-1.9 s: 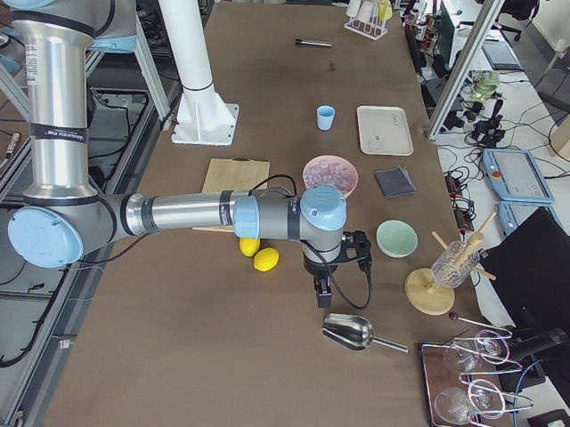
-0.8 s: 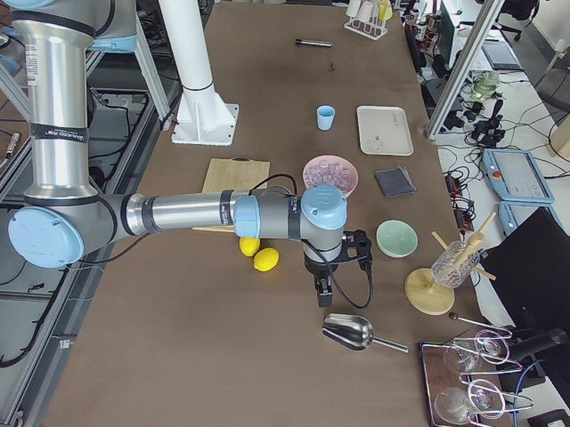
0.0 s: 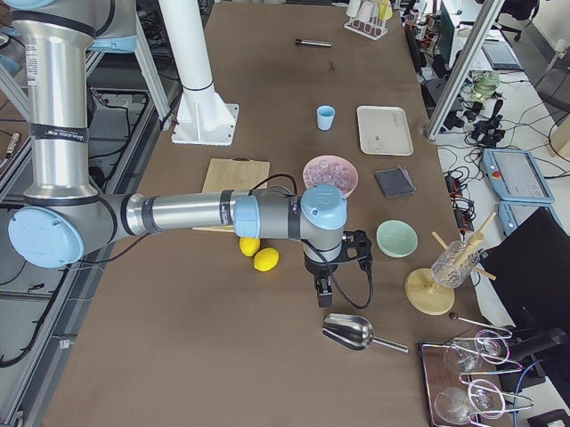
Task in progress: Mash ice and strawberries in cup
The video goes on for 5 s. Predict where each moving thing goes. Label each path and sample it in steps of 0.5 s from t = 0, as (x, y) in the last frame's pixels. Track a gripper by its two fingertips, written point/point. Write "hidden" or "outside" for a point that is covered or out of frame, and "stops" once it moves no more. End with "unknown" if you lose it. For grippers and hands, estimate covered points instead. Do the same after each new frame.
robot's right gripper: (318, 269)/(323, 301) (320, 263)/(326, 295) (331, 232)/(342, 259) (338, 194)/(349, 215) (335, 169)/(343, 187) (330, 165)/(337, 182) (332, 170)/(339, 185) (330, 174)/(336, 185) (329, 178)/(335, 187) (328, 181)/(333, 189) (329, 183)/(332, 187)

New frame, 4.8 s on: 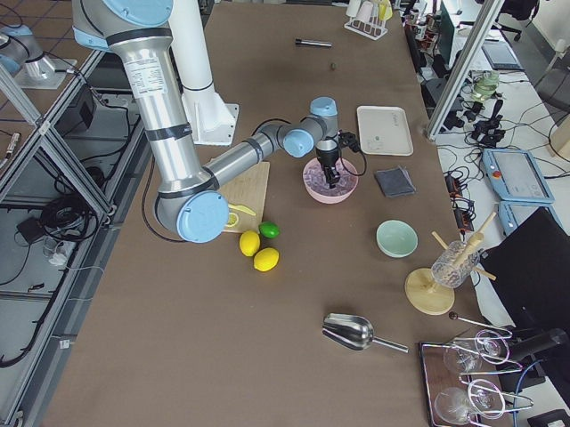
clear ice cube: (335, 185) (337, 185) (339, 182) (345, 159) (341, 131) (338, 107) hidden hidden hidden hidden hidden
robot's right gripper: (329, 182)/(333, 188) (330, 183)/(332, 187) (333, 180)/(336, 184) (341, 156)/(344, 160) (340, 124)/(342, 128) (336, 100)/(336, 104) (329, 100)/(330, 104) (328, 100)/(330, 107) (331, 103)/(334, 117) (338, 129)/(343, 144) (340, 151)/(347, 166)

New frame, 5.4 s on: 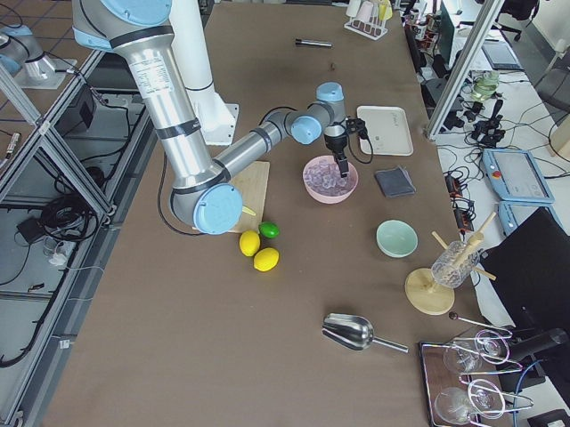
clear ice cube: (333, 181) (333, 181) (333, 181) (333, 181) (333, 181) (335, 175) (338, 165) (341, 155) (339, 134) (337, 112) (336, 101)
robot's right gripper: (337, 162)/(344, 176) (333, 167)/(339, 181) (333, 171)/(338, 184) (333, 172)/(338, 184) (333, 177)/(336, 184) (333, 178)/(335, 183) (335, 176)/(337, 180) (343, 155)/(344, 160) (348, 120)/(349, 124) (344, 96)/(344, 100) (338, 98)/(338, 102)

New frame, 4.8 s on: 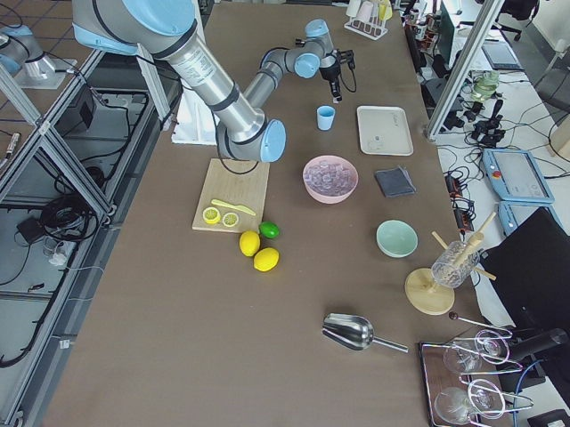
robot's right gripper: (340, 97)/(340, 100) (336, 101)/(337, 104) (334, 101)/(335, 107) (333, 104)/(335, 117) (338, 137)/(343, 151) (335, 168)/(341, 183) (332, 168)/(339, 183) (322, 163)/(325, 179) (317, 166)/(318, 181) (314, 170)/(315, 180) (312, 171)/(313, 178)

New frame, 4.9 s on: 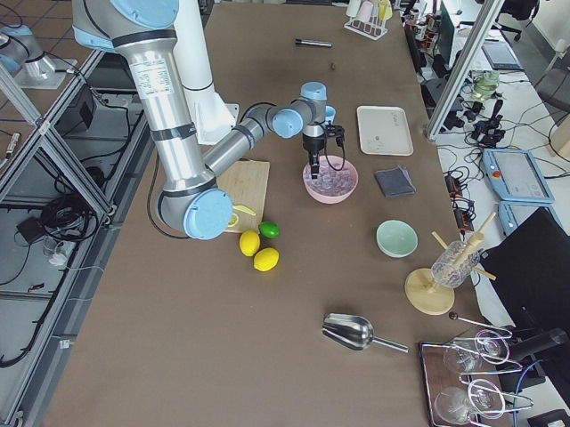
clear ice cube: (311, 178) (311, 178) (310, 179) (309, 178) (307, 177) (307, 178) (307, 178) (313, 171) (322, 158) (337, 125) (338, 112)
robot's right gripper: (313, 171)/(314, 179) (309, 170)/(310, 178) (308, 173)/(309, 181) (305, 170)/(306, 178) (304, 170)/(305, 177) (303, 173)/(304, 179) (304, 174)/(305, 179) (309, 172)/(310, 176) (321, 153)/(321, 158) (338, 119)/(339, 124) (341, 103)/(341, 108)

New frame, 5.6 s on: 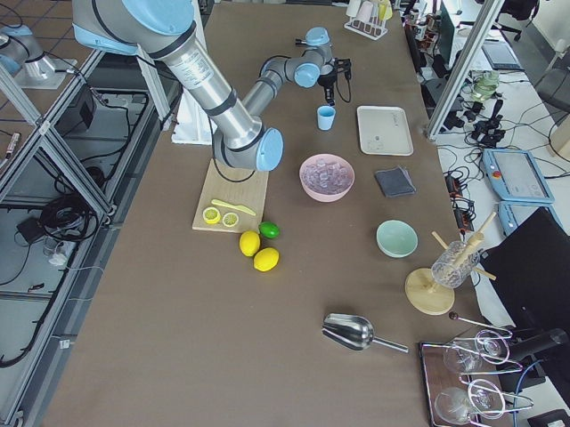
robot's left gripper: outside outside outside/(340, 6) (339, 29)/(338, 37) (335, 45)/(333, 54) (336, 47)/(334, 56) (336, 48)/(334, 57) (335, 48)/(334, 57) (336, 54)/(335, 63) (336, 58)/(334, 67) (334, 62)/(332, 70)
robot's right gripper: (332, 101)/(332, 105) (328, 108)/(328, 115) (330, 102)/(330, 118) (336, 129)/(340, 147) (339, 187)/(350, 208) (324, 242)/(337, 269) (302, 268)/(311, 300) (299, 273)/(306, 306) stops

